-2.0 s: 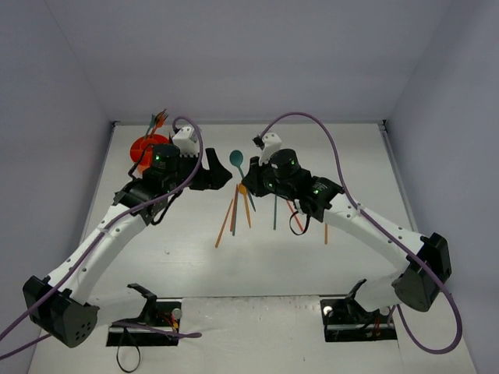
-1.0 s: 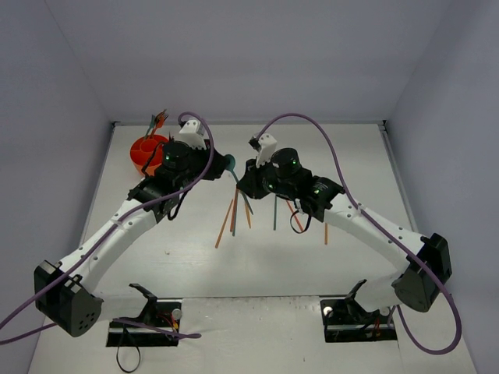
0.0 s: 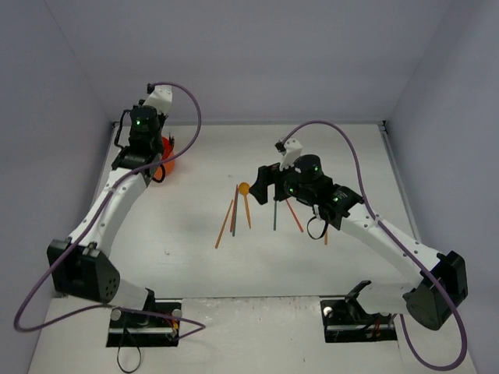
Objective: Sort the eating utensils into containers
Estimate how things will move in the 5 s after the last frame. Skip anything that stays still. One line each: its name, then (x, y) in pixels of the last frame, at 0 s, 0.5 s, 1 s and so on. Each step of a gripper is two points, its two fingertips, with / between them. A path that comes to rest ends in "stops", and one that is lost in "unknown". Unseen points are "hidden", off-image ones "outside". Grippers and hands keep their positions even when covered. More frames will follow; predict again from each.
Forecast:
yellow-orange spoon: (246, 203) (246, 203) (246, 203) (246, 203) (246, 203) (246, 203) (246, 203) (247, 203) (245, 201) (232, 194) (222, 189)
robot's left gripper: (140, 117)/(143, 118) (147, 116)/(149, 117) (153, 121)/(155, 122) (157, 133)/(163, 136) (156, 128)/(175, 132) (161, 163)/(187, 163) (161, 190)/(186, 187) (165, 194)/(189, 192) (168, 197)/(192, 194) (188, 186)/(208, 183) (199, 174)/(215, 173)
robot's right gripper: (250, 189)/(273, 180) (257, 188)/(280, 179) (259, 190)/(282, 181) (259, 192)/(282, 183) (257, 195)/(280, 187) (249, 208)/(264, 204) (246, 206)/(256, 204) (245, 205)/(252, 203) (248, 203)/(250, 203) (234, 190)/(236, 189) (221, 192)/(223, 190)

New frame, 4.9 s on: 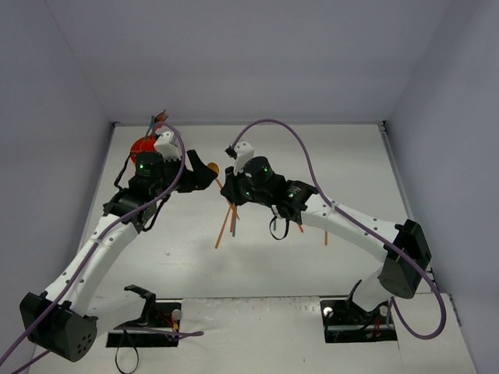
yellow-orange spoon: (222, 189) (221, 190) (221, 189) (189, 171) hidden hidden hidden hidden (165, 158) (162, 160) (159, 162)
robot's left gripper: (198, 174)/(215, 172) (205, 171)/(212, 170) (206, 168)/(208, 168) (163, 144)/(166, 144) (149, 113)/(151, 114) (158, 117)/(159, 118) (155, 133)/(162, 136) (160, 124)/(178, 129) (201, 183)/(217, 186) (218, 212)/(229, 214) (218, 219)/(227, 221)
robot's right gripper: (221, 191)/(224, 190) (220, 193)/(222, 192) (218, 193)/(223, 190) (224, 203)/(248, 191) (251, 194)/(276, 184) (258, 196)/(283, 187) (259, 199)/(283, 189) (258, 199)/(283, 190) (260, 205)/(284, 197) (261, 207)/(285, 201) (261, 208)/(286, 202)

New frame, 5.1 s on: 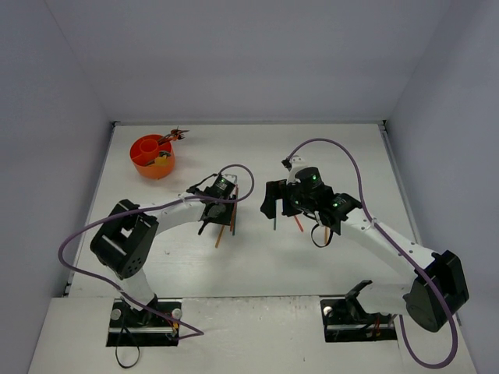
yellow-orange chopstick: (224, 224) (219, 220) hidden hidden (125, 123) (134, 128) (137, 132) (140, 139) stops
robot's left gripper: (220, 220)/(227, 222) (220, 218)/(221, 219) (176, 144)/(179, 144) (114, 116)/(116, 115) (124, 119)/(126, 119) (134, 128)/(136, 127) (134, 130)/(137, 129) (131, 130)/(134, 130) (152, 136)/(164, 134) (220, 196)/(230, 197) (227, 210)/(234, 212)
robot's right gripper: (262, 208)/(286, 203) (263, 209)/(288, 204) (261, 205)/(285, 197) (257, 203)/(280, 195) (257, 202)/(280, 196) (257, 200)/(281, 194) (258, 201)/(281, 194) (261, 202)/(285, 196) (266, 205)/(290, 200) (281, 206)/(306, 205) (284, 208)/(310, 207)

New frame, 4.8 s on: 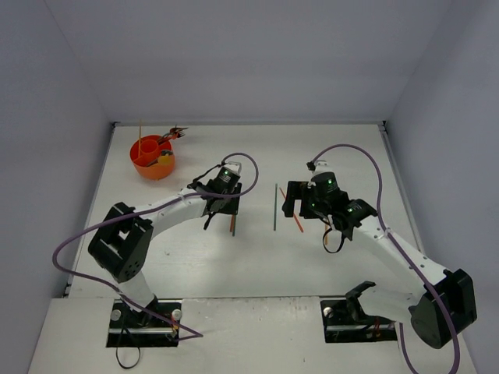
red-orange chopstick: (234, 208) (232, 207) (231, 207) (231, 207) (231, 207) (230, 207) (213, 190) (158, 146) (128, 119) (135, 123) (138, 134)
robot's left gripper: (224, 207)/(234, 208) (228, 211)/(235, 212) (228, 210)/(234, 211) (227, 207)/(232, 208) (226, 208)/(231, 209) (226, 208)/(231, 209) (219, 205)/(221, 206) (153, 143)/(155, 143) (125, 119)/(127, 118) (134, 126)/(136, 126) (136, 141)/(138, 141)
robot's right gripper: (283, 207)/(309, 207) (284, 208)/(310, 208) (284, 208)/(310, 207) (284, 208)/(310, 207) (285, 208)/(311, 207) (285, 208)/(311, 207) (285, 209)/(311, 208) (284, 204)/(310, 202) (283, 201)/(309, 199) stops

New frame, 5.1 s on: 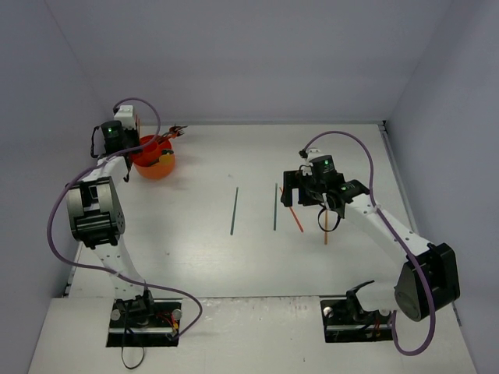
teal chopstick: (235, 210) (235, 210) (235, 210) (235, 210) (235, 210) (238, 210) (220, 185) (168, 150) (121, 127) (126, 131) (131, 136)
robot's left gripper: (135, 141)/(138, 141) (124, 131)/(135, 130) (187, 151)/(208, 150) (221, 209)/(241, 210) (228, 218)/(238, 218) (233, 213)/(239, 214) (231, 211)/(233, 211) (156, 143)/(158, 142) (121, 130)/(123, 129) (129, 128)/(131, 128) (133, 142)/(137, 141)
robot's right gripper: (282, 199)/(307, 196) (283, 197)/(308, 194) (284, 198)/(310, 196) (288, 197)/(315, 196) (291, 201)/(318, 200) (292, 201)/(319, 200) (291, 203)/(318, 202) (290, 201)/(318, 200) (289, 197)/(316, 195) stops

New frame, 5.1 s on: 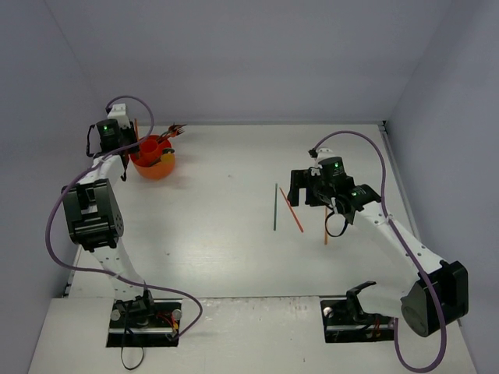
red-orange chopstick: (292, 209) (292, 209) (292, 209) (290, 205) (285, 185) (272, 176) (270, 173) (262, 164) (176, 127) (128, 115) (131, 122)
robot's left gripper: (131, 142)/(137, 141) (111, 135)/(131, 130) (143, 149)/(164, 144) (176, 154)/(197, 151) (221, 160)/(240, 159) (254, 159)/(271, 160) (269, 159)/(272, 159) (268, 151)/(270, 151) (151, 104)/(153, 104) (130, 110)/(133, 110) (128, 117)/(131, 117)
robot's right gripper: (288, 197)/(315, 195) (287, 208)/(309, 208) (288, 219)/(305, 219) (295, 218)/(297, 218) (289, 203)/(291, 203) (274, 189)/(276, 189) (272, 187)/(274, 186) (265, 187)/(280, 183) (272, 186)/(291, 182) (279, 186)/(298, 183) (283, 190)/(302, 188)

